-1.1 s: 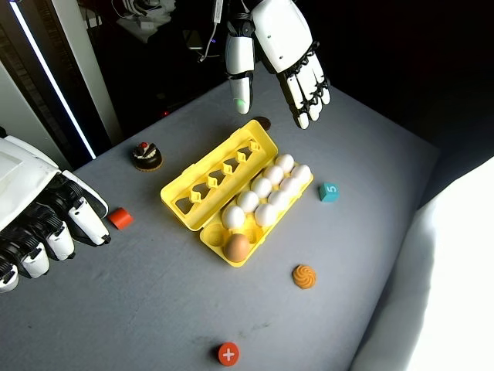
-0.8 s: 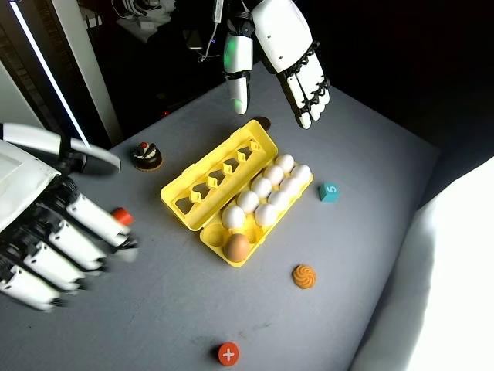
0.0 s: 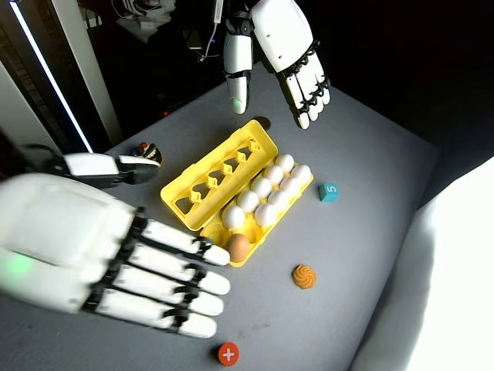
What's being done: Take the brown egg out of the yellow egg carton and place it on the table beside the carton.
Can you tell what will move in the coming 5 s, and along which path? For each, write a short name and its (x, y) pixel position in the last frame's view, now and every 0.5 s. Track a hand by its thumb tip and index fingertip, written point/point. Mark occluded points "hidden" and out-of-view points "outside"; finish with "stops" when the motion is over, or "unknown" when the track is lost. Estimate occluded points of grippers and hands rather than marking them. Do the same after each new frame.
left robot hand: (157, 168)/(227, 258) (188, 207)/(231, 264) (208, 233)/(243, 254) (218, 238)/(252, 250) (221, 240)/(254, 250) (225, 242)/(255, 249) (226, 241)/(253, 248) (226, 240)/(252, 248) (230, 241)/(256, 249) (206, 265)/(234, 273) (193, 282)/(219, 291)

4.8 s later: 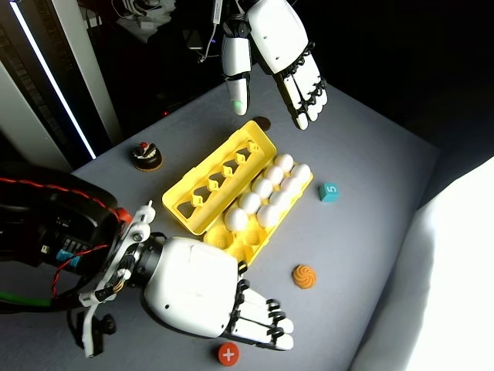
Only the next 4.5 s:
left robot hand: (193, 280)/(220, 288) (192, 284)/(219, 293) (193, 285)/(220, 294) (194, 283)/(224, 292) (194, 280)/(226, 291) (194, 276)/(227, 286) (193, 271)/(229, 282) (171, 266)/(205, 277) (127, 252)/(155, 256) (108, 236)/(136, 232)

